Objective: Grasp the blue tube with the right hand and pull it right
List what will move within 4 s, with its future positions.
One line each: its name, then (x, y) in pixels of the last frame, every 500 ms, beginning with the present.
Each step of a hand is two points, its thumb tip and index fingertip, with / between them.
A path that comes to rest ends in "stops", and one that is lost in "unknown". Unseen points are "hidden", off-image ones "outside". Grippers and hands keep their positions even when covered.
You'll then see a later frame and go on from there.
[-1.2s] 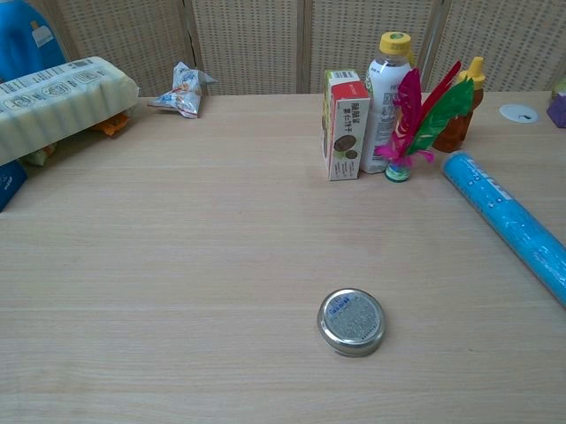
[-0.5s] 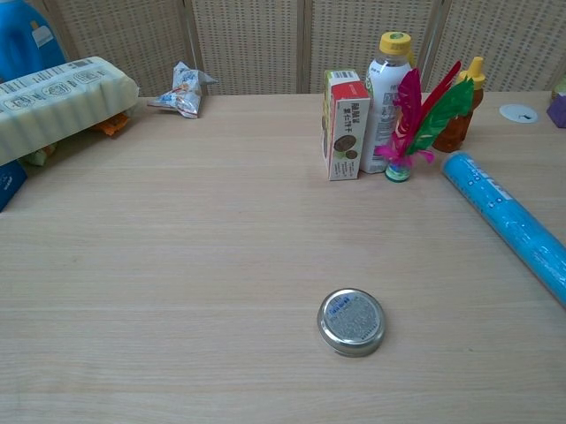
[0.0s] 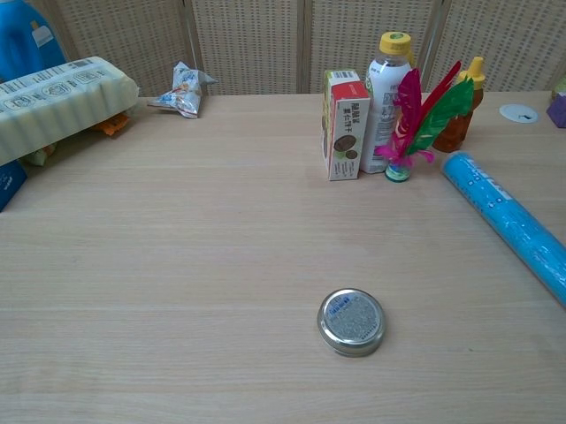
blue tube: (516, 227) (516, 227) (516, 227) (516, 227) (516, 227) (516, 224) (514, 216) (538, 152) (549, 49)
right robot hand: outside (503, 237)/(498, 148) (484, 241)/(484, 165) (490, 243)/(495, 172) (494, 246)/(502, 176) (498, 246)/(508, 182) (507, 244)/(519, 196) outside outside

